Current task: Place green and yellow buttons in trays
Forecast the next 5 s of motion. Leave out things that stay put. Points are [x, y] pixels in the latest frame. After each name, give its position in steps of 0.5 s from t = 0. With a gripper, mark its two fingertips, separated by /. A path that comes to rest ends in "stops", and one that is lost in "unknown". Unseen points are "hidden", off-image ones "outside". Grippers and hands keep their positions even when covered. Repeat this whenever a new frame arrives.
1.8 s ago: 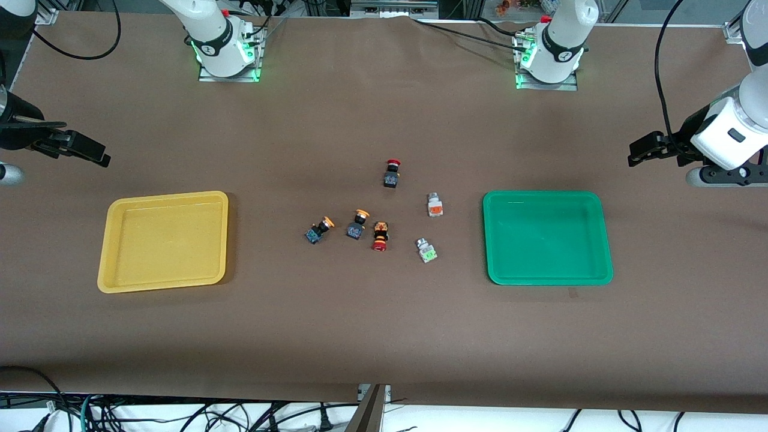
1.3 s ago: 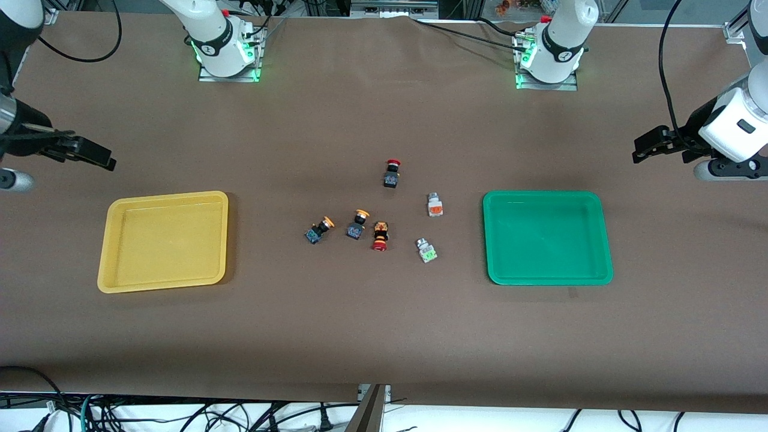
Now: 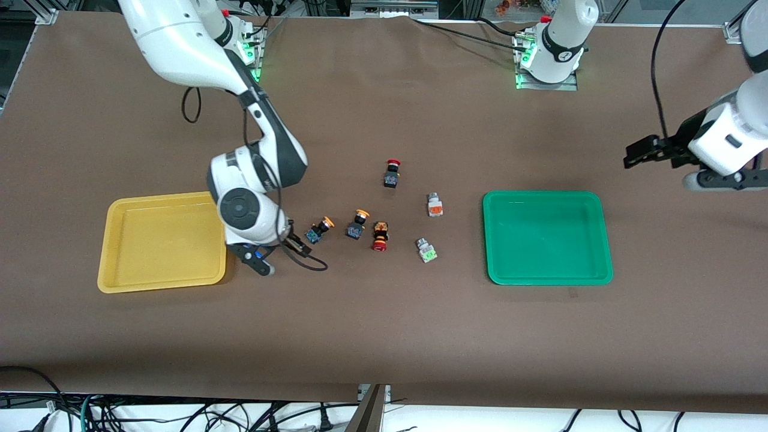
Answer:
yellow-capped black button: [319, 229] [319, 229] [310, 231] [254, 236] [153, 232] [149, 232] hidden [152, 233] stops
white and orange button: [434, 205] [434, 205] [434, 205] [434, 205] hidden hidden [520, 241] hidden hidden hidden [534, 240]
robot's left gripper: [627, 164]/[671, 162] [545, 198]/[584, 193] [451, 225]/[482, 213] [424, 225]/[451, 214] [418, 209]/[445, 199] [433, 208]/[433, 208] [494, 229]/[495, 228] [521, 233]/[547, 228] [463, 254]/[494, 247] [416, 263]/[445, 257] [414, 264]/[443, 254]
robot's right gripper: [275, 229]/[300, 249] [301, 224]/[323, 245] [311, 226]/[324, 239] [245, 239]/[259, 245] [144, 234]/[159, 234] [136, 233]/[158, 233] [183, 240]/[216, 243] [287, 225]/[316, 238] [331, 220]/[357, 235] [339, 217]/[365, 232] [342, 223]/[363, 235]

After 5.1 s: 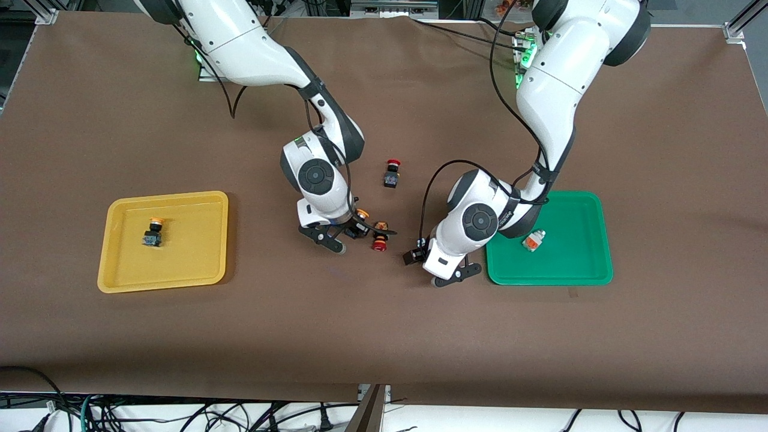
yellow-capped black button: [358, 224] [303, 237] [201, 238] [194, 236] stops
white and green button: [426, 250] [426, 250] [426, 250] [426, 250] hidden hidden hidden hidden hidden hidden [557, 245]
robot's left gripper: [412, 261]/[439, 251] [424, 260]/[435, 257] [431, 261]/[433, 260] [423, 261]/[444, 255] [412, 253]/[434, 245] [408, 249]/[430, 241] [411, 251]/[433, 242] [412, 250]/[432, 242] [416, 249]/[429, 244] [442, 256]/[456, 252] [517, 235]/[533, 234]
robot's right gripper: [344, 227]/[359, 235] [297, 246]/[309, 251] [192, 245]/[207, 246] [178, 242]/[197, 242] [128, 235]/[166, 235] [75, 187]/[119, 186] [24, 140]/[76, 140] [34, 141]/[85, 140] stops

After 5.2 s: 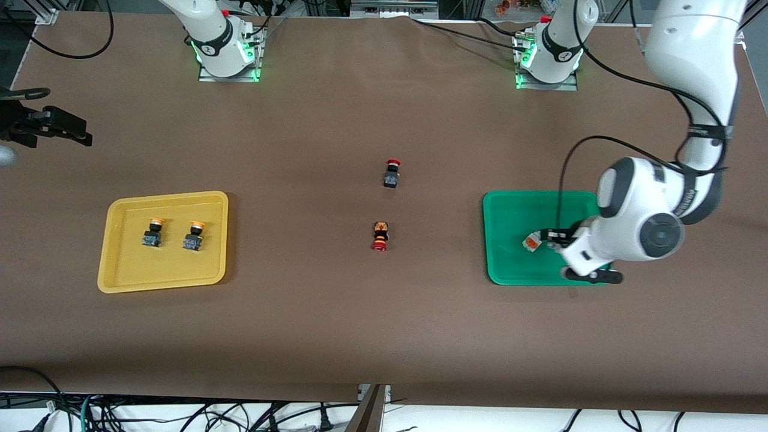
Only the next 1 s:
robot's left gripper: [549, 236]/[565, 238] [557, 235]/[573, 238] [567, 230]/[601, 239]

